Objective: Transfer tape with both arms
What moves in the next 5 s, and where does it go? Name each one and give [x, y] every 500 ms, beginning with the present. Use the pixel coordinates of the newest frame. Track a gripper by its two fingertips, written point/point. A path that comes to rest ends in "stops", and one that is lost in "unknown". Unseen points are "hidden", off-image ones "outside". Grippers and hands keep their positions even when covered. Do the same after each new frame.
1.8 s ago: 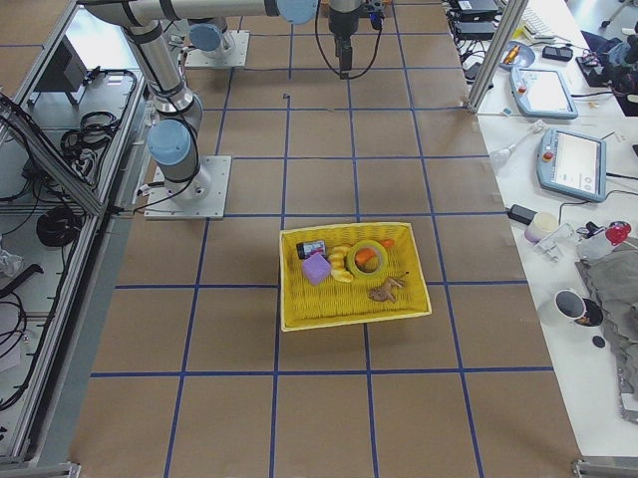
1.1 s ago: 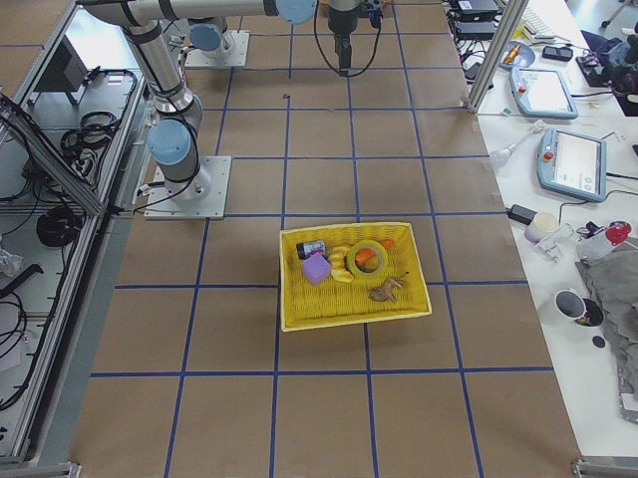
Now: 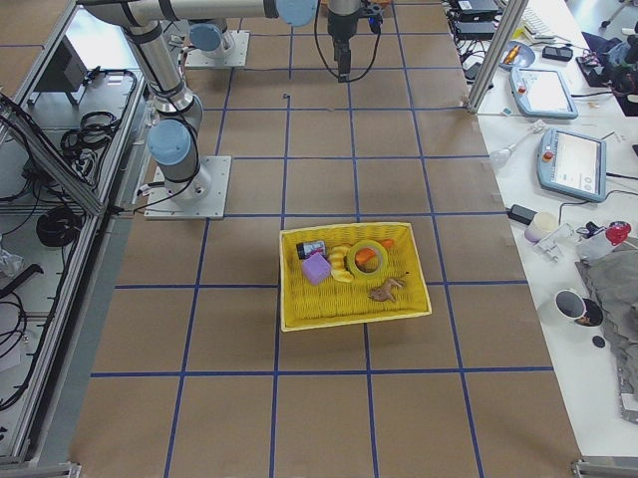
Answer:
robot's right gripper: [338, 63]/[342, 82] [338, 63]/[342, 83] [338, 65]/[342, 85] [339, 65]/[342, 85] [339, 65]/[342, 85] [339, 66]/[343, 85] [340, 67]/[343, 86] [360, 107]/[356, 131] [381, 178]/[380, 207] [383, 217]/[382, 246] [376, 227]/[373, 255]

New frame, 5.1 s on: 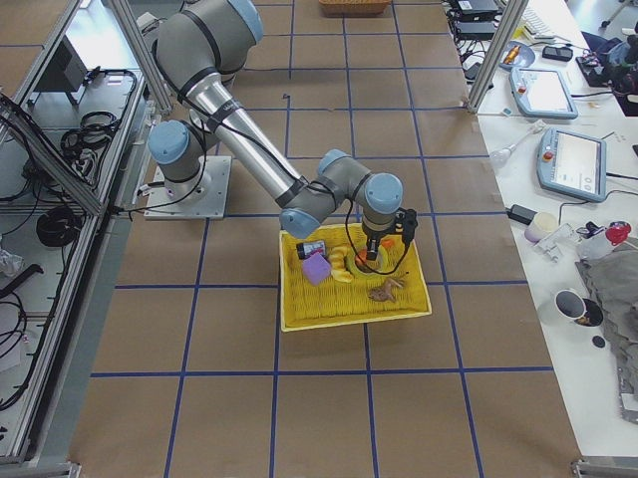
yellow tape roll: [367, 259] [369, 257] [372, 250] [375, 181] [370, 135] [354, 123] [337, 111] [327, 104] stops
robot's left gripper: outside outside outside outside outside outside outside outside outside outside/[343, 11] [327, 51]/[327, 65]
robot's right gripper: [375, 227]/[371, 255] [372, 237]/[370, 251] [374, 235]/[374, 241] [385, 167]/[384, 172] [375, 113]/[373, 117] [357, 95]/[354, 99] [337, 93]/[334, 96] [343, 83]/[332, 94] [364, 85]/[355, 101] [365, 92]/[360, 111] [352, 80]/[348, 99]

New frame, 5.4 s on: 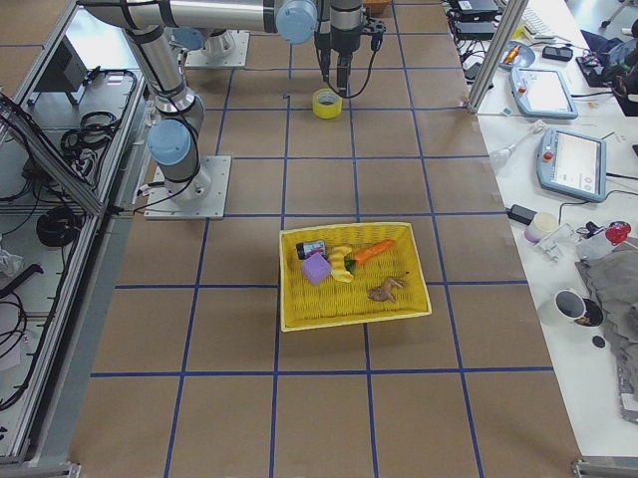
yellow tape roll: [327, 104] [327, 104] [328, 101] [347, 62] [367, 23] hidden hidden hidden hidden hidden hidden
robot's left gripper: [327, 67]/[327, 81] [331, 82]/[331, 95] [328, 94]/[328, 102] [341, 79]/[341, 82] [369, 22]/[369, 25] outside outside outside outside outside outside

